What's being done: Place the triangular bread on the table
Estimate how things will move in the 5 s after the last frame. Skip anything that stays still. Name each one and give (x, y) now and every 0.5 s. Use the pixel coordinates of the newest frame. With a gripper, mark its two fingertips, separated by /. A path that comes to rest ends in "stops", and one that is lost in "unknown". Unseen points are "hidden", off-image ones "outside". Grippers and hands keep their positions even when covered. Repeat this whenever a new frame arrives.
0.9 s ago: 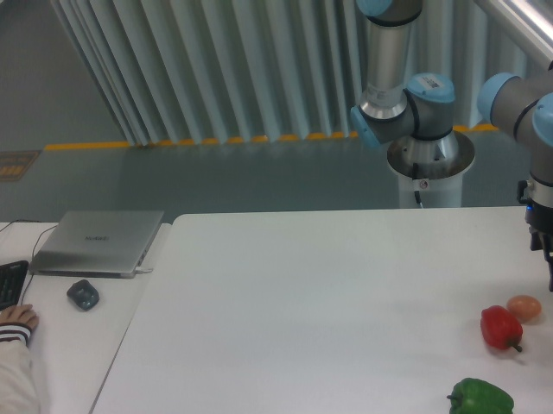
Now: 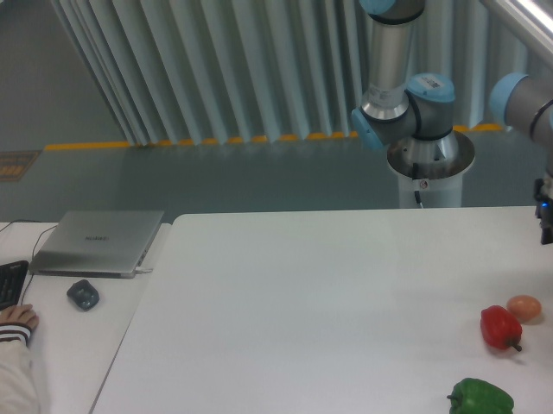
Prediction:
triangular bread: hidden hidden hidden hidden hidden hidden hidden hidden (507, 274) (408, 281) (350, 281)
gripper: outside/(549, 247) outside outside outside outside outside outside outside (492, 255)/(492, 255) (400, 268)/(400, 268) (400, 284)/(368, 262)

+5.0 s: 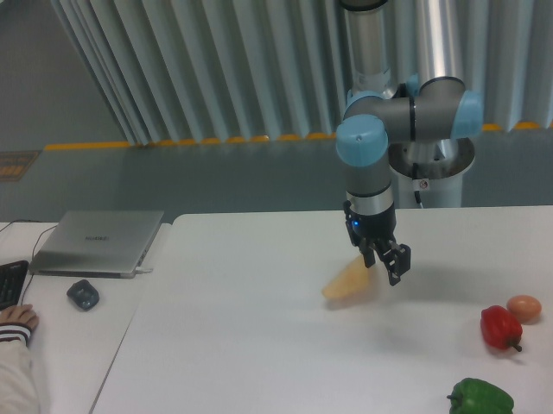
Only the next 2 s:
triangular bread: (350, 281) (325, 267) stops
gripper: (400, 284)/(368, 262) (435, 283)/(399, 262) (523, 292)/(488, 263) outside/(549, 259) outside

